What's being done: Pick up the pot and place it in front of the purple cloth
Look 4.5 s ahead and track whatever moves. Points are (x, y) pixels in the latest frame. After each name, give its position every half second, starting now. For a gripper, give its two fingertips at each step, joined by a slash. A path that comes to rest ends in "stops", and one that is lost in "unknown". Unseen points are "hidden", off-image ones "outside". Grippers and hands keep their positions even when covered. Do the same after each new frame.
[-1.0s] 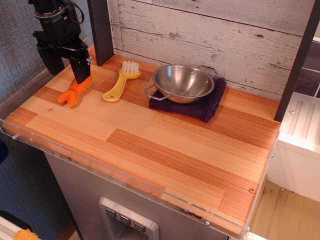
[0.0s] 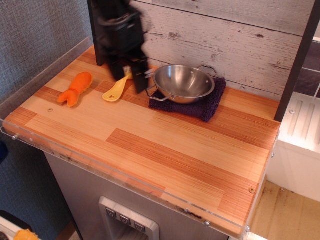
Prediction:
steel pot with two handles: (183, 84) (183, 84) (183, 84) (189, 86) (197, 91) (187, 124) (168, 147) (177, 144) (177, 149) (177, 149)
black robot gripper: (118, 79)/(142, 91) (144, 72)/(168, 88) (146, 71)/(174, 83) (157, 79)/(174, 86) (169, 80)/(175, 83) (161, 106)/(167, 109) (143, 128)/(150, 131) (148, 122)/(156, 126) (132, 94)/(154, 107) (86, 61)/(111, 70)

